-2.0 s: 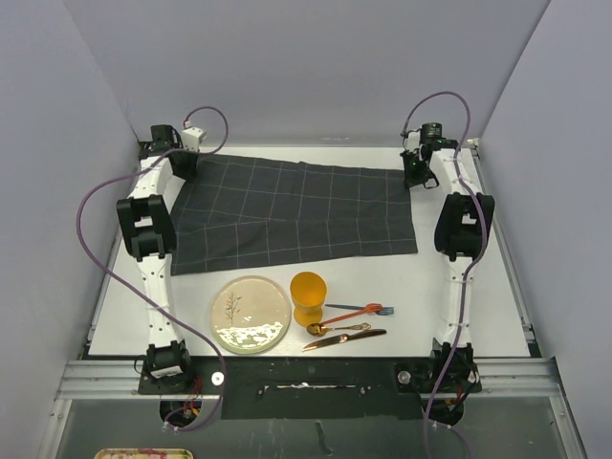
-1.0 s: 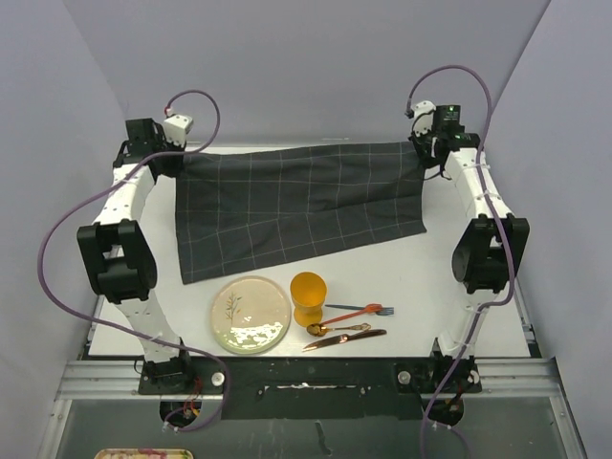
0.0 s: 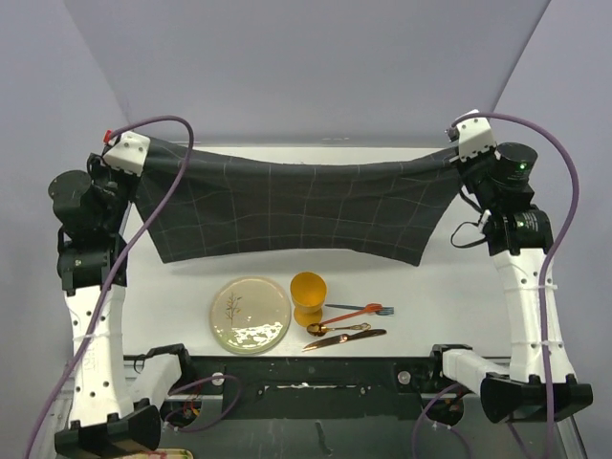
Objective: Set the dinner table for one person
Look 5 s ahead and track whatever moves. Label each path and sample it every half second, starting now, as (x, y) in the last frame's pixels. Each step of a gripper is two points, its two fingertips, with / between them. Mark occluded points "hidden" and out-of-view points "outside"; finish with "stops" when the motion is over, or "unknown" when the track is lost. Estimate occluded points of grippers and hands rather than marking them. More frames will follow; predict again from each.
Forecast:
dark grey checked placemat: (291, 202) (293, 213) (295, 214) (297, 210) (297, 214) (296, 210) (297, 210) (297, 208) stops
robot's left gripper: (125, 155)/(127, 156) (124, 149)/(125, 149) (162, 159)/(163, 160) (175, 158)/(176, 159) (181, 154)/(182, 155) (184, 150)/(185, 150) (182, 154)/(183, 155) (181, 157)/(181, 158) (176, 157)/(199, 167) (181, 160)/(206, 170) (193, 189)/(214, 198)
robot's right gripper: (474, 159)/(477, 158) (473, 155)/(476, 153) (439, 153)/(441, 152) (424, 163)/(426, 162) (416, 166)/(418, 165) (410, 154)/(413, 153) (410, 153)/(413, 151) (409, 145)/(413, 144) (407, 163)/(412, 160) (404, 174)/(410, 171) (388, 207)/(390, 206)

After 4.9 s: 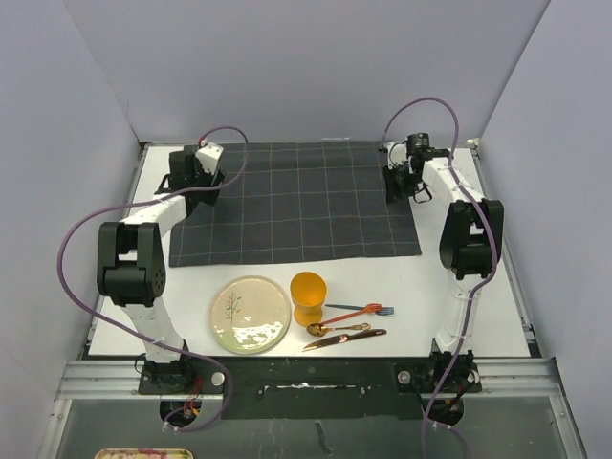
robot's left gripper: (191, 181)/(213, 191) (196, 203)/(212, 211) (199, 207)/(208, 211) (202, 216)/(203, 217) (204, 223)/(205, 223) (204, 224)/(205, 225) (205, 226)/(205, 227) (207, 230)/(208, 230) stops
robot's right gripper: (388, 202)/(390, 201) (394, 208)/(396, 207) (397, 215)/(399, 214) (399, 220)/(401, 219) (403, 224)/(405, 223) (405, 226)/(406, 225) (405, 227)/(406, 226) (406, 231)/(407, 230) (406, 233)/(408, 232) (409, 243)/(411, 243) (411, 250)/(413, 249)

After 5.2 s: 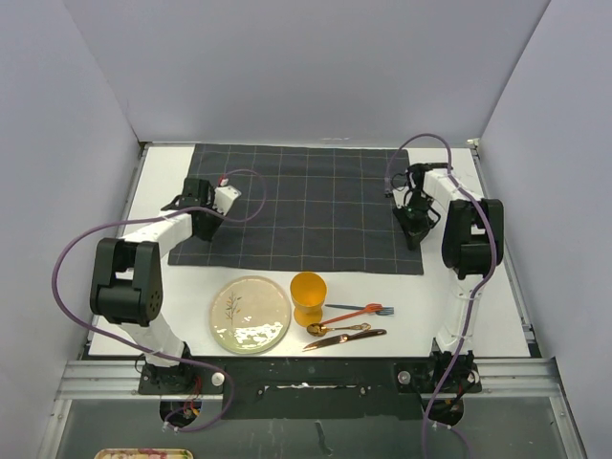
robot's left gripper: (209, 233)/(209, 234) (203, 238)/(203, 239) (203, 241)/(203, 241) (203, 245)/(204, 246) (205, 250)/(206, 250) (204, 254)/(204, 255) (202, 255)/(203, 256) (203, 244)/(203, 245) (204, 247)/(205, 248) (204, 254)/(204, 255) (203, 254)/(204, 255)
robot's right gripper: (411, 249)/(413, 248) (412, 238)/(414, 237) (409, 233)/(410, 233) (403, 231)/(405, 231) (401, 234)/(403, 233) (401, 229)/(402, 228) stops

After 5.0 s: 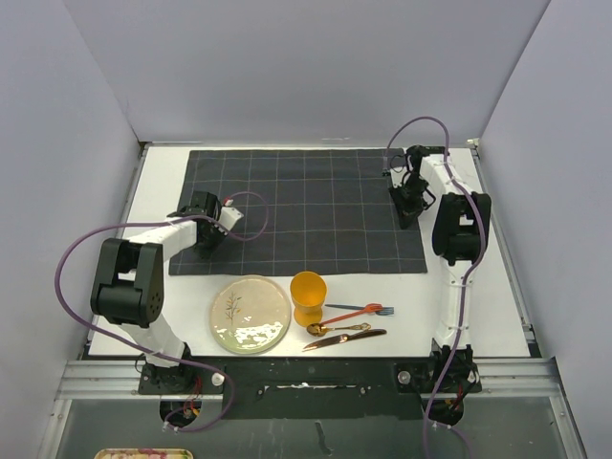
robot's left gripper: (203, 254)/(204, 255) (204, 251)/(205, 252) (204, 253)/(204, 253) (203, 252)/(204, 252) (200, 245)/(202, 247) (191, 215)/(202, 222) (176, 210)/(194, 217) (186, 233)/(202, 240) (198, 227)/(207, 231) (201, 226)/(210, 230) (204, 235)/(212, 239)
robot's right gripper: (403, 228)/(405, 227) (409, 231)/(411, 231) (409, 231)/(411, 231) (409, 231)/(411, 231) (410, 227)/(411, 227) (402, 207)/(405, 206) (370, 227)/(376, 222) (363, 232)/(367, 228) (378, 235)/(381, 233) (373, 230)/(376, 228) (373, 232)/(376, 229)

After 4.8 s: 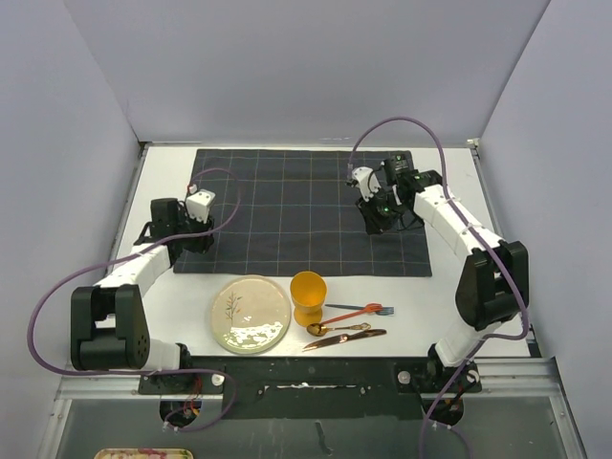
robot's left gripper: (204, 236)/(213, 240) (202, 216)/(210, 220) (207, 217)/(214, 220) (212, 217)/(218, 219) (215, 218)/(219, 220) (218, 218)/(222, 220) (216, 226)/(219, 227) (214, 228)/(216, 229) (212, 233)/(213, 234) (211, 230)/(212, 231) (209, 227)/(210, 228)
robot's right gripper: (369, 232)/(371, 229) (379, 222)/(381, 220) (384, 212)/(386, 211) (382, 206)/(384, 205) (379, 203)/(381, 202) (378, 206)/(380, 205) (379, 211)/(380, 210) (378, 220)/(380, 219) (379, 223)/(380, 222) (379, 223)/(380, 222) (378, 217)/(379, 216)

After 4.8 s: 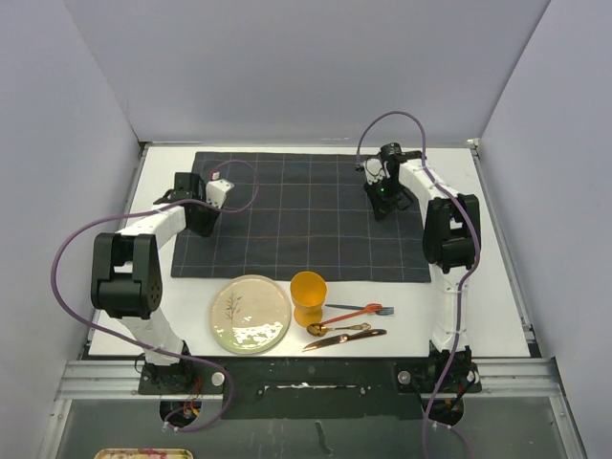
robot's left gripper: (210, 230)/(212, 231) (199, 220)/(201, 221) (185, 225)/(187, 226) (175, 226)/(177, 227) (173, 230)/(175, 231) (173, 235)/(175, 236) (173, 238)/(175, 239) (169, 234)/(176, 236) (167, 245)/(180, 248) (159, 251)/(175, 254) (147, 252)/(164, 255)
robot's right gripper: (378, 219)/(380, 218) (377, 214)/(379, 213) (376, 210)/(377, 209) (374, 211)/(376, 210) (373, 209)/(374, 208) (374, 203)/(375, 203) (373, 203)/(374, 203) (358, 194)/(360, 192) (341, 256)/(347, 246) (333, 266)/(337, 253) (319, 282)/(322, 269)

